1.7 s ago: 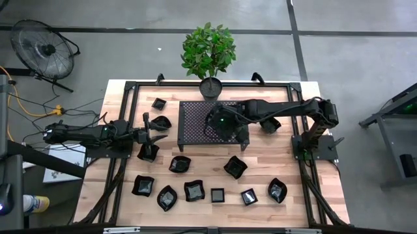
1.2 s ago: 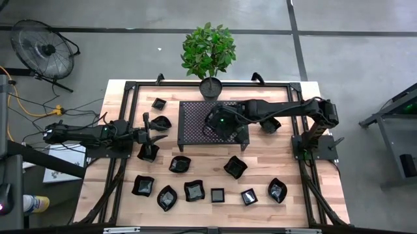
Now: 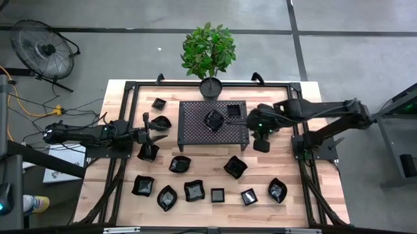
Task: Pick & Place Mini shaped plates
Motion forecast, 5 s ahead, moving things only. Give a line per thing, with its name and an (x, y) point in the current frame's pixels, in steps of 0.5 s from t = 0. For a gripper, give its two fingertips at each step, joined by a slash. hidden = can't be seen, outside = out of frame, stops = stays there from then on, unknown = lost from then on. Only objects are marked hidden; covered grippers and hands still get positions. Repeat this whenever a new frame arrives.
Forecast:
robot's right gripper: (252, 136)/(252, 131) (264, 146)/(265, 142) (272, 155)/(274, 152) (271, 154)/(275, 152) (269, 151)/(273, 149) (268, 147)/(271, 145) (268, 144)/(272, 143) (273, 132)/(278, 132) (278, 125)/(282, 127) (278, 124)/(283, 125) (275, 130)/(279, 132)

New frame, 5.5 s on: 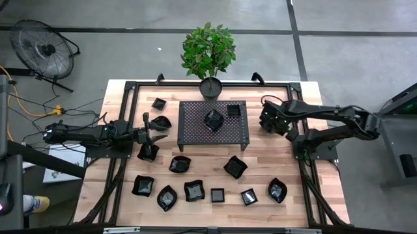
black wavy square mini plate: (270, 124) (269, 123) (269, 122) (268, 120) (268, 119) (266, 116) (260, 112) (241, 106) (212, 106) (201, 109) (195, 113)
robot's right gripper: (272, 129)/(275, 132) (273, 128)/(277, 131) (274, 129)/(275, 130) (274, 128)/(274, 128) (275, 126)/(275, 126) (274, 121)/(274, 121) (268, 113)/(268, 113) (248, 107)/(248, 107) (220, 107)/(220, 107) (200, 110)/(200, 110) (198, 117)/(198, 117)

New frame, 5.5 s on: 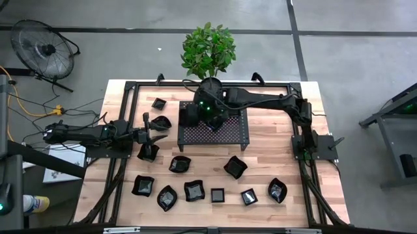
robot's right gripper: (198, 119)/(198, 119) (198, 119)/(199, 119) (203, 117)/(206, 117) (211, 119)/(215, 118) (238, 118)/(242, 116) (261, 128)/(265, 126) (277, 153)/(281, 151) (272, 170)/(276, 169) (271, 183)/(276, 183) (267, 187)/(272, 188) (267, 188)/(271, 188)

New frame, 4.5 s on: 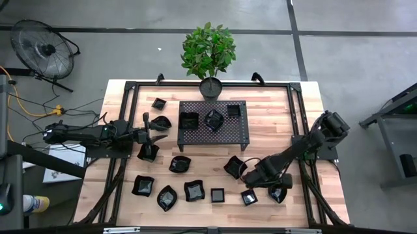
black leaf-shaped mini plate: (278, 190) (278, 190) (278, 189) (278, 185) (268, 171) (252, 149) (233, 127) (218, 115) (215, 115) (215, 117) (213, 118)
robot's right gripper: (267, 187)/(272, 188) (267, 188)/(271, 188) (270, 188)/(270, 188) (269, 186)/(269, 186) (271, 173)/(271, 173) (257, 148)/(257, 148) (244, 120)/(244, 120) (228, 112)/(228, 112) (224, 118)/(224, 118) (223, 121)/(223, 121) (222, 121)/(222, 121)

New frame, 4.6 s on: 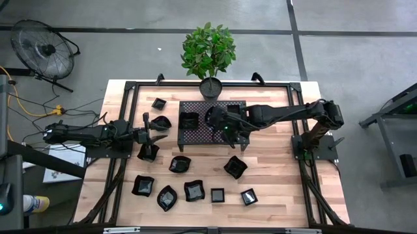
robot's right gripper: (223, 121)/(223, 121) (222, 122)/(222, 122) (224, 122)/(224, 122) (223, 125)/(223, 125) (224, 124)/(222, 122) (233, 122)/(233, 117) (248, 137)/(251, 133) (256, 143)/(260, 139) (258, 149)/(262, 146) (245, 164)/(249, 162) (241, 172)/(245, 172)

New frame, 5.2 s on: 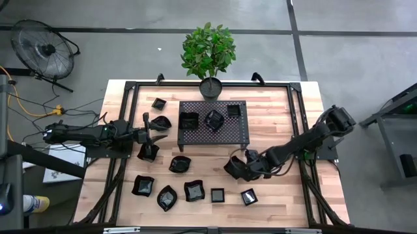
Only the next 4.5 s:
black wavy square mini plate: (235, 167) (234, 168) (233, 168) (232, 169) (228, 168) (220, 148) (211, 129) (194, 118) (187, 117) (187, 119)
robot's right gripper: (240, 176)/(243, 176) (240, 175)/(243, 176) (239, 173)/(241, 174) (241, 174)/(241, 174) (237, 174)/(237, 174) (240, 152)/(240, 152) (227, 125)/(227, 125) (204, 120)/(204, 120) (197, 119)/(197, 119) (196, 120)/(196, 120)

